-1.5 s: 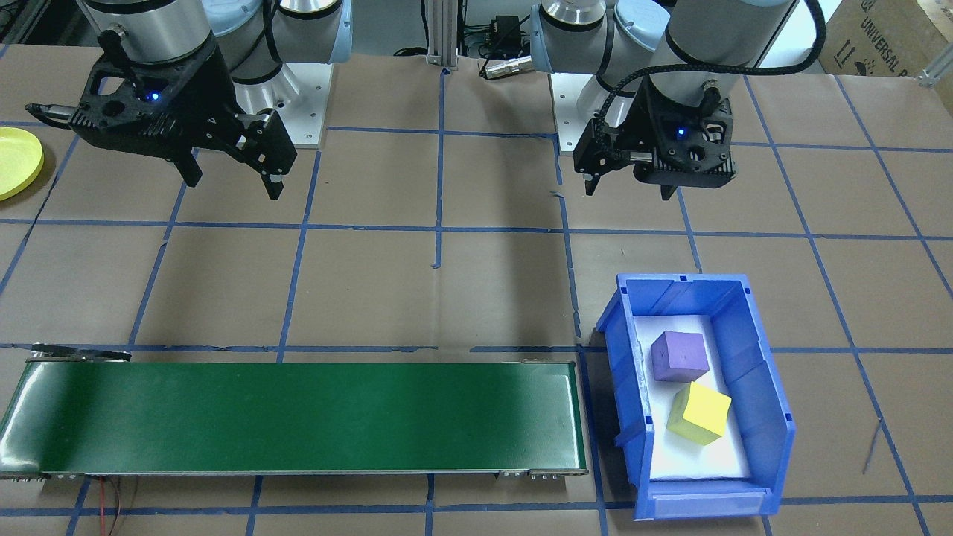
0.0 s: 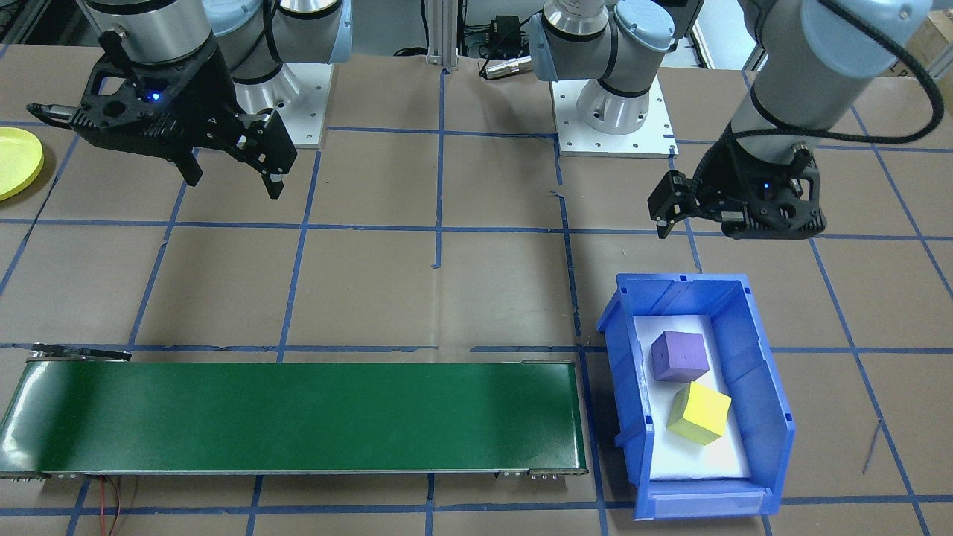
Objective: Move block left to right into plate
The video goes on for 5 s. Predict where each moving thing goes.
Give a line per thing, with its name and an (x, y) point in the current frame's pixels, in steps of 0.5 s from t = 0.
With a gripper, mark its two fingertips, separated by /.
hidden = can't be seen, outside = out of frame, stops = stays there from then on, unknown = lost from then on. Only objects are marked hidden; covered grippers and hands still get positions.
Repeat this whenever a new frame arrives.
purple block: (679, 356) (679, 356) (679, 356) (679, 356) (679, 356) (663, 359) (636, 364) (610, 368) (571, 382) (522, 403) (492, 411)
robot's left gripper: (738, 259)/(670, 260) (728, 330)/(666, 332) (706, 344)/(648, 344) (708, 343)/(652, 343) (709, 345)/(662, 345) (688, 349)/(670, 349) (715, 355)/(693, 354) (654, 346)/(630, 343) (570, 383)/(524, 376) (557, 393)/(496, 383) (616, 396)/(548, 391)

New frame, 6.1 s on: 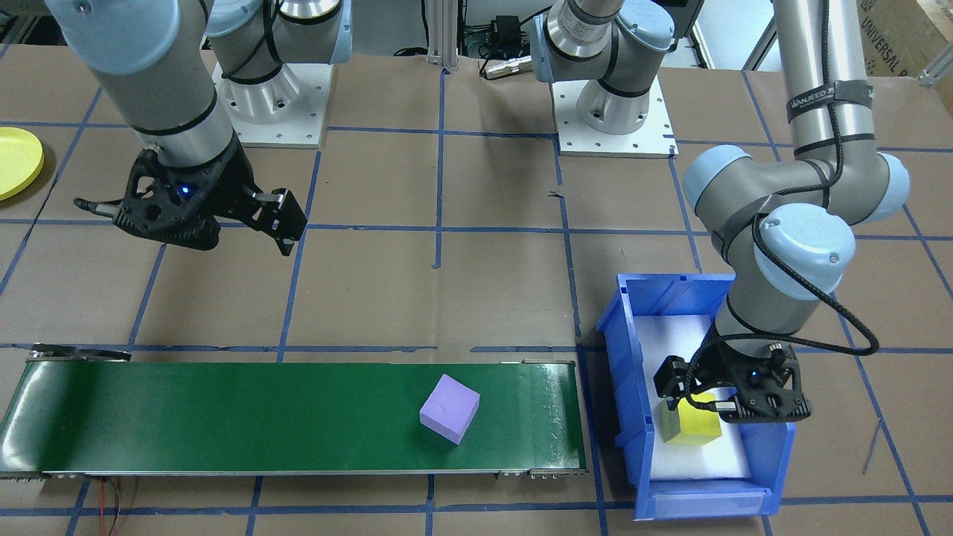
purple block: (450, 409) (416, 408) (391, 409) (367, 409) (342, 409) (317, 409) (292, 409) (267, 409) (243, 409) (221, 409) (199, 409)
yellow block: (691, 418) (691, 418) (691, 418) (691, 418) (658, 407) (624, 394) (589, 382) (548, 389) (521, 392) (497, 393) (475, 395)
robot's left gripper: (731, 404)/(667, 406) (723, 406)/(661, 407) (723, 407)/(662, 407) (711, 411)/(669, 410) (698, 415)/(681, 413) (719, 395)/(698, 392) (610, 369)/(589, 362) (583, 386)/(521, 361) (583, 383)/(520, 362) (645, 336)/(575, 322) (697, 238)/(624, 231)
robot's right gripper: (288, 276)/(222, 262) (228, 348)/(165, 329) (140, 398)/(80, 387) (134, 408)/(78, 405) (144, 402)/(93, 396) (139, 403)/(90, 392) (140, 402)/(91, 392) (141, 402)/(92, 391) (142, 404)/(96, 389) (157, 406)/(111, 384) (176, 408)/(127, 379)

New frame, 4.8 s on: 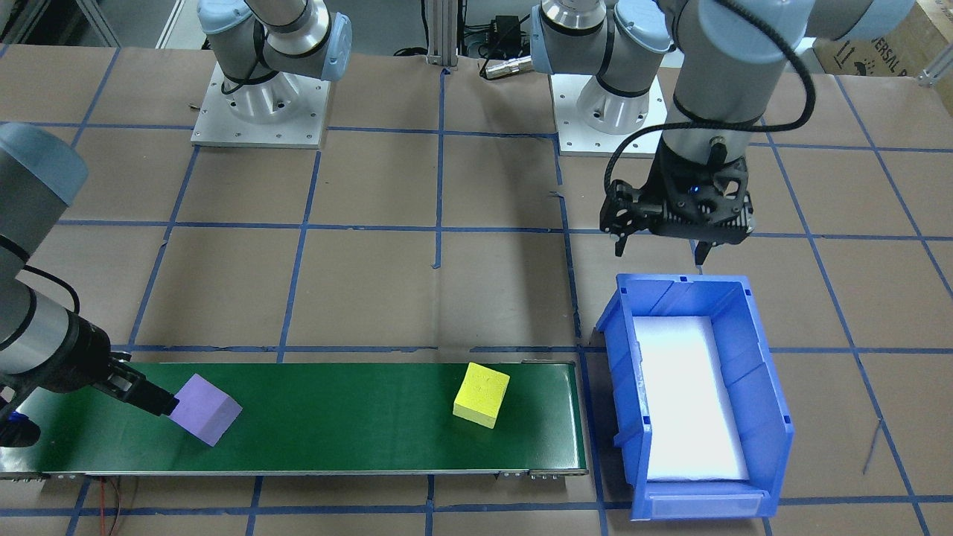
purple block: (205, 409) (187, 409) (168, 410) (144, 411) (120, 412) hidden hidden hidden hidden hidden hidden
yellow block: (481, 395) (463, 395) (444, 395) (420, 395) (397, 395) (368, 395) (343, 395) (323, 395) (300, 395) (276, 395) (252, 395)
robot's left gripper: (692, 262)/(618, 254) (678, 225)/(608, 215) (686, 218)/(615, 208) (687, 216)/(615, 207) (687, 217)/(615, 207) (687, 217)/(615, 207) (686, 217)/(615, 207) (686, 217)/(614, 207) (666, 221)/(629, 216) (666, 222)/(629, 217) (654, 221)/(642, 220)
robot's right gripper: (171, 406)/(123, 378) (173, 424)/(124, 393) (183, 431)/(140, 407) (183, 417)/(158, 404) (138, 415)/(111, 403) outside outside outside outside outside outside

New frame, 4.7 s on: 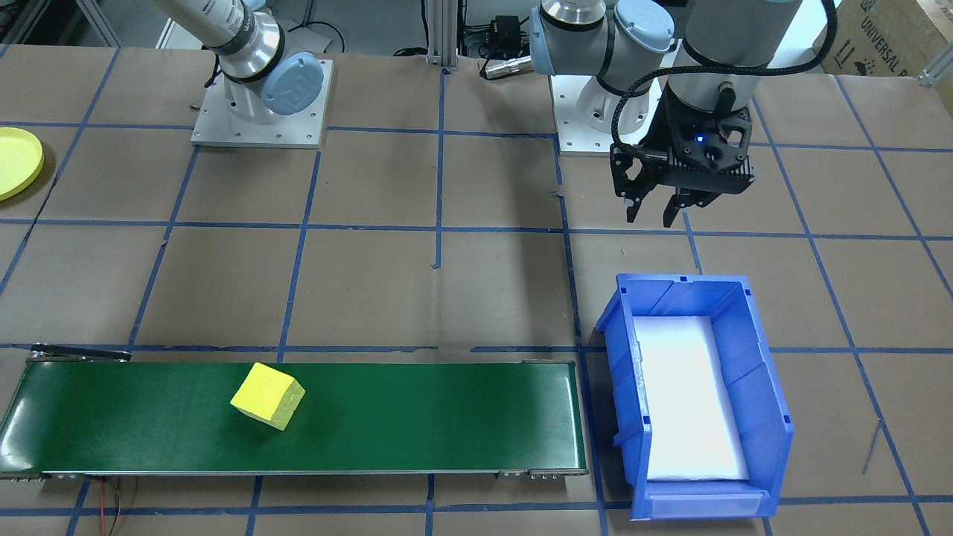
yellow block: (267, 395) (243, 395) (219, 395) (197, 396) (178, 398) (160, 400) (114, 392) (66, 383) hidden hidden hidden
robot's left gripper: (659, 222)/(636, 220) (653, 219)/(641, 217) (658, 218)/(635, 215) (661, 218)/(630, 214) (658, 219)/(633, 216) (665, 219)/(627, 214) (668, 220)/(624, 214) (672, 220)/(621, 213) (680, 218)/(615, 209) stops
robot's right gripper: outside (24, 369)/outside (112, 389)/(56, 370) (170, 405)/(119, 382) (186, 413)/(137, 391) (191, 408)/(164, 396) (172, 406)/(155, 399) (86, 383)/(66, 377) outside outside outside

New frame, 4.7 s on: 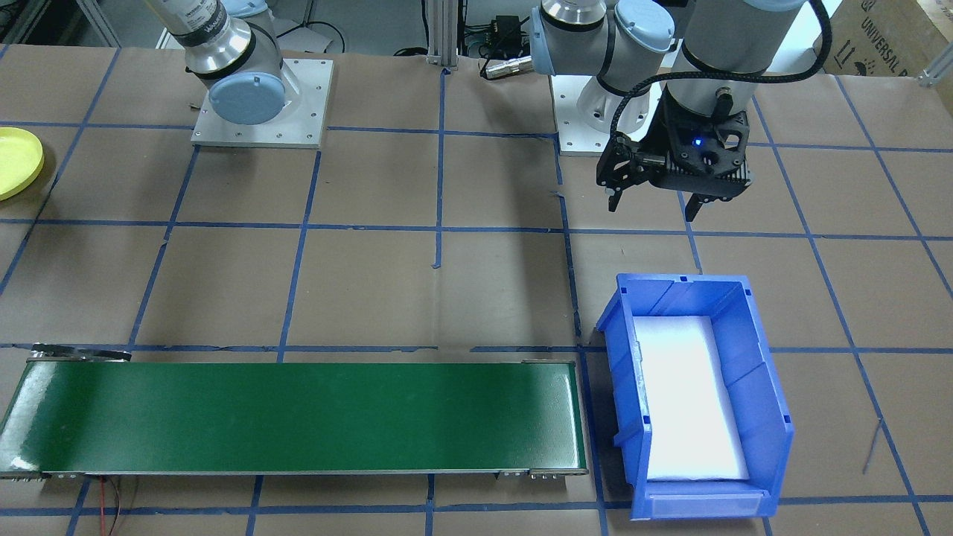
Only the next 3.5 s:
robot's right gripper: outside outside outside outside (39, 206)/outside (210, 195)/(140, 176) (246, 191)/(178, 172) (277, 189)/(203, 178)

